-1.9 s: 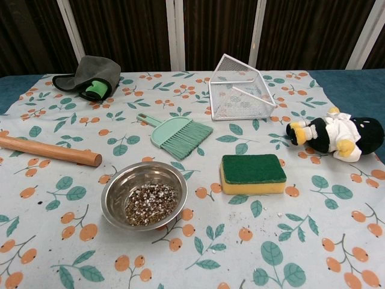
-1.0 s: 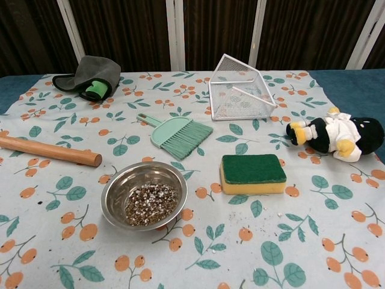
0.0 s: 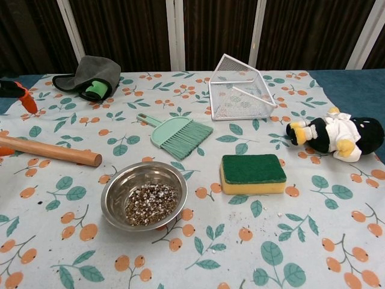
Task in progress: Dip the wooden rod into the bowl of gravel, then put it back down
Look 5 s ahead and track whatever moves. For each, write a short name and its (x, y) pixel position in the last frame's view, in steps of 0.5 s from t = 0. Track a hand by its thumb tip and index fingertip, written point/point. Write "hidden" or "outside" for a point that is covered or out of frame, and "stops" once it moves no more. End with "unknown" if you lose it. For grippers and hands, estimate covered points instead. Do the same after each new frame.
wooden rod: (49, 151) (49, 151) (49, 151) (49, 151) (48, 153) (48, 160) (49, 160) (52, 146) (57, 110) (80, 73) (121, 79)
robot hand with orange fingertips: (14, 151)/(34, 112) (55, 159)/(67, 134) (76, 161)/(87, 136) (79, 165)/(90, 141) (79, 166)/(87, 145) (79, 166)/(80, 149) (82, 161)/(80, 146) (86, 139)/(82, 124) (84, 91)/(74, 77) (94, 41)/(78, 32) (132, 44)/(116, 33)

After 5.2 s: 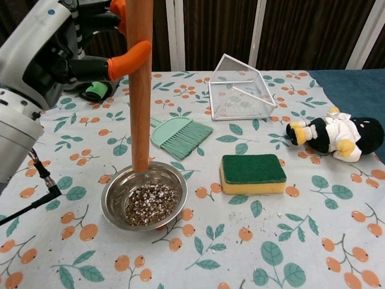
wooden rod: (140, 81) (158, 107) (163, 129) (162, 133) (155, 122) (145, 133) (138, 141) (129, 116) (105, 78) (49, 70) (12, 117)
robot hand with orange fingertips: (149, 45)/(133, 34) (168, 77)/(153, 63) (174, 104)/(160, 92) (174, 111)/(161, 96) (166, 100)/(150, 79) (155, 112)/(141, 92) (146, 120)/(132, 100) (136, 96)/(120, 70) (113, 58)/(95, 25) (59, 59)/(46, 25) (12, 132)/(12, 109)

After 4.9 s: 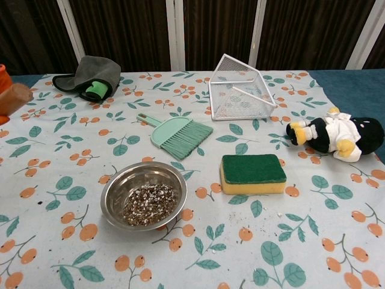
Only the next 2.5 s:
wooden rod: (10, 102) (20, 156) (30, 184) (35, 188) stops
robot hand with orange fingertips: (8, 119)/(8, 93) (21, 169)/(21, 151) (26, 193)/(39, 169) (20, 153)/(38, 118) (14, 87)/(24, 48) outside

